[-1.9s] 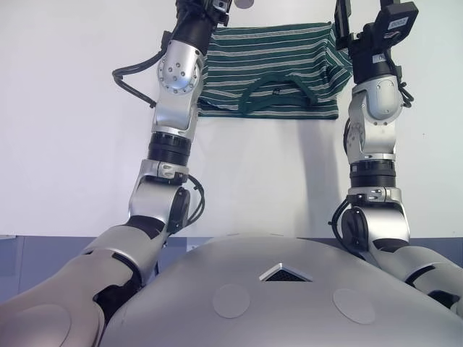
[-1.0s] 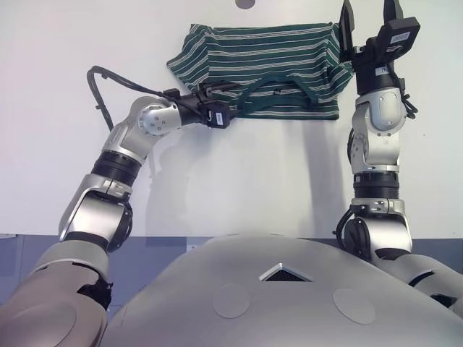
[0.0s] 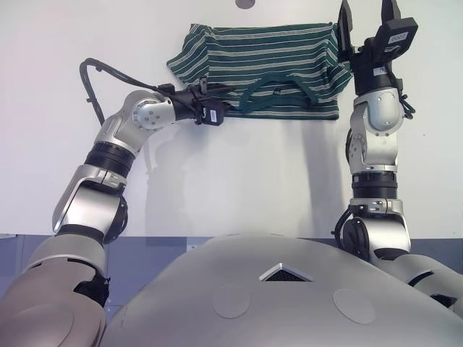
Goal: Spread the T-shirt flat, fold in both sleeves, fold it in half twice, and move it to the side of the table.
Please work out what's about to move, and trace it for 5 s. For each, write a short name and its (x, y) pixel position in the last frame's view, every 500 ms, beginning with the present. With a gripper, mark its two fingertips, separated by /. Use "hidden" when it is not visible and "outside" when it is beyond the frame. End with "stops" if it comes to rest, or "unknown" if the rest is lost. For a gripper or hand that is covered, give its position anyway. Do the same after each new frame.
green striped T-shirt: (266, 70) (266, 70) (267, 70) (267, 69) (267, 69) (268, 69) (268, 69) (268, 69) (268, 100) (269, 139) (270, 178)
left gripper: (237, 87)/(234, 106) (237, 79)/(234, 94) (237, 71)/(234, 82) (237, 63)/(234, 69) (238, 63)/(235, 69) (239, 62)/(237, 69) (239, 62)/(237, 69) (239, 62)/(237, 68) (242, 104)/(240, 110) (244, 157)/(242, 162) (247, 210)/(245, 214)
right gripper: (344, 0)/(389, 0) (337, 25)/(362, 34) (330, 50)/(336, 69) (323, 75)/(310, 103) (324, 75)/(312, 103) (325, 75)/(314, 103) (327, 77)/(319, 99) (322, 85)/(320, 93) (316, 121)/(316, 126) (309, 164)/(310, 169) (303, 207)/(304, 212)

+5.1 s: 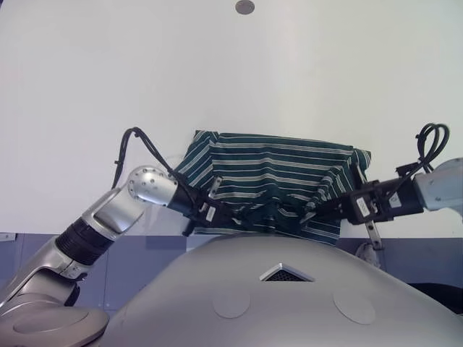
green striped T-shirt: (271, 186) (270, 160) (269, 133) (264, 113) (263, 115) stops
left gripper: (247, 220)/(246, 225) (251, 129)/(250, 133) (254, 38)/(253, 42) (233, 24)/(232, 28) outside outside outside (156, 74)/(175, 72) (161, 74)/(167, 74) (168, 62)/(171, 63) (192, 47)/(196, 49)
right gripper: (302, 215)/(302, 220) (308, 139)/(309, 144) (315, 63)/(316, 67) (307, 24)/(307, 29) (317, 4)/(332, 5) (324, 13)/(348, 7) (331, 29)/(362, 15) (337, 41)/(372, 21) (335, 39)/(371, 19) (334, 37)/(370, 17) (333, 35)/(369, 14)

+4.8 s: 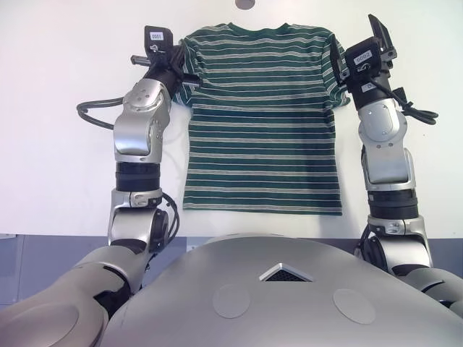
left gripper: (178, 46)/(182, 47) (213, 50)/(217, 52) (202, 52)/(217, 67) (178, 55)/(208, 85) outside outside outside outside outside outside (172, 163)/(169, 202)
right gripper: (333, 35)/(370, 14) (332, 35)/(368, 14) (332, 38)/(368, 18) (332, 41)/(368, 22) (342, 48)/(372, 39) (359, 56)/(378, 66) (344, 52)/(357, 57) (329, 48)/(336, 48) (334, 75)/(336, 79) (351, 124)/(351, 136) (368, 173)/(365, 193)

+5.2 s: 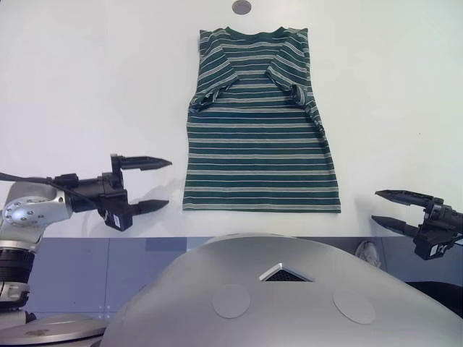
green striped T-shirt: (258, 122) (259, 122) (259, 122) (259, 121) (257, 122) (254, 125) (257, 118) (257, 106) (255, 85) (251, 90) (251, 90)
left gripper: (172, 163)/(169, 202) (202, 175)/(199, 208) (211, 184)/(208, 203) (213, 190)/(212, 196) (209, 193)/(209, 197) (203, 200)/(202, 203) (204, 143)/(203, 147) (204, 82)/(203, 87) (202, 17)/(200, 21) (184, 5)/(194, 33) (161, 0)/(184, 1)
right gripper: (375, 192)/(371, 216) (340, 194)/(337, 213) (327, 194)/(326, 206) (321, 191)/(323, 197) (322, 185)/(324, 190) (325, 177)/(327, 182) (334, 133)/(336, 138) (336, 89)/(337, 94) (325, 44)/(326, 51) (313, 38)/(307, 50) (323, 10)/(350, 0)

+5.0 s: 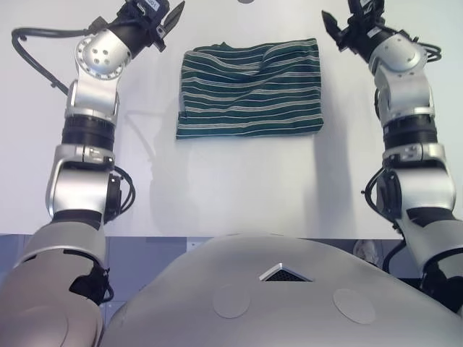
green striped T-shirt: (251, 90) (251, 90) (287, 115) (310, 126) (310, 126) (310, 126) (309, 127) (305, 133) (304, 138) (304, 143) (304, 148)
left gripper: (161, 0)/(184, 1) outside outside (261, 40)/(272, 74) (262, 145)/(256, 168) (275, 142)/(270, 161) (271, 149)/(269, 156) (247, 166)/(245, 171) (247, 168)/(245, 172) (255, 166)/(251, 170) (262, 164)/(258, 169)
right gripper: (323, 10)/(350, 0) (197, 93)/(198, 114) (265, 145)/(271, 163) (305, 121)/(313, 142) (356, 144)/(355, 169) (338, 160)/(343, 180) (329, 172)/(333, 176) (324, 181)/(327, 183) (319, 186)/(322, 188) (315, 190)/(318, 192) (310, 194)/(313, 196)

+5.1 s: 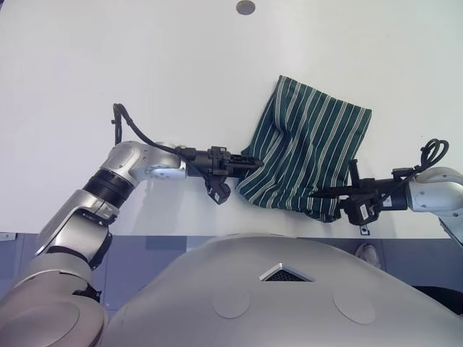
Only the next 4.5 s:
green striped T-shirt: (304, 149) (293, 157) (281, 164) (281, 159) (281, 154) (279, 146) (274, 145) (279, 142) (284, 138) (283, 138)
left gripper: (263, 163)/(259, 168) (247, 179)/(243, 184) (230, 195)/(228, 199) (234, 170)/(232, 175) (238, 144)/(236, 151) (242, 121)/(240, 130) (242, 105)/(242, 119) (231, 55)/(245, 82) (270, 72)/(276, 117) (298, 114)/(293, 160)
right gripper: (310, 195)/(313, 197) (312, 200)/(315, 202) (315, 205)/(317, 208) (320, 183)/(322, 187) (326, 160)/(326, 166) (325, 142)/(325, 151) (320, 130)/(315, 144) (335, 105)/(321, 119) (402, 53)/(409, 60) (419, 36)/(444, 41)

